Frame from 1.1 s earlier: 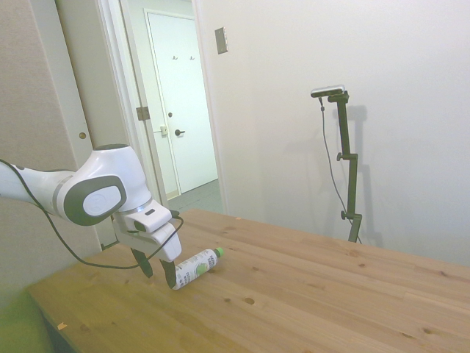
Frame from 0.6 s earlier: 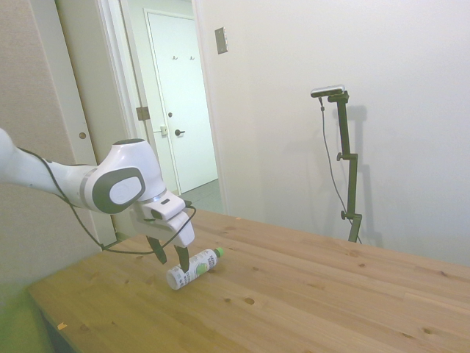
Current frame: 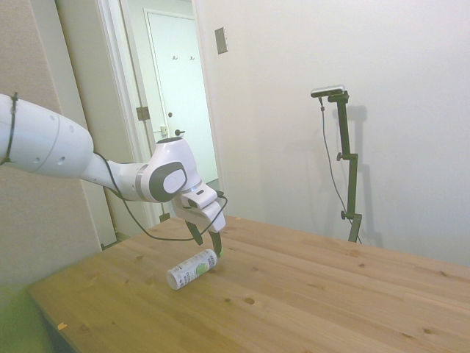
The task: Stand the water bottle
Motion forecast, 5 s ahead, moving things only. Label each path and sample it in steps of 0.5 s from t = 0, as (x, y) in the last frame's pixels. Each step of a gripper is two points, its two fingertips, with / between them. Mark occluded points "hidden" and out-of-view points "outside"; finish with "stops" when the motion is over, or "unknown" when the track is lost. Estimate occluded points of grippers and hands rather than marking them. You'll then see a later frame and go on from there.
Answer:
white bottle with green cap: (195, 268) (195, 268) (195, 268) (195, 268) (195, 268) (196, 267) (199, 257) (201, 237) (205, 232) (223, 240) (230, 243)
gripper: (217, 250)/(201, 243) (224, 250)/(209, 242) (227, 257)/(212, 249) (227, 259)/(212, 252) (224, 259)/(214, 254) (222, 257)/(217, 255) (220, 237)/(215, 235) (214, 208)/(210, 207) (210, 204)/(206, 205) (225, 211)/(221, 210) (231, 217)/(227, 215)

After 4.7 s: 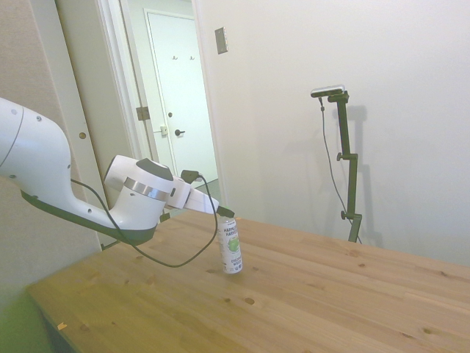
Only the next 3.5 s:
gripper: (230, 214)/(226, 213) (232, 217)/(228, 215) (232, 218)/(228, 216) (236, 225)/(228, 221) (234, 220)/(220, 213) (213, 206)/(199, 199) (190, 207)/(175, 200) (191, 206)/(171, 199)

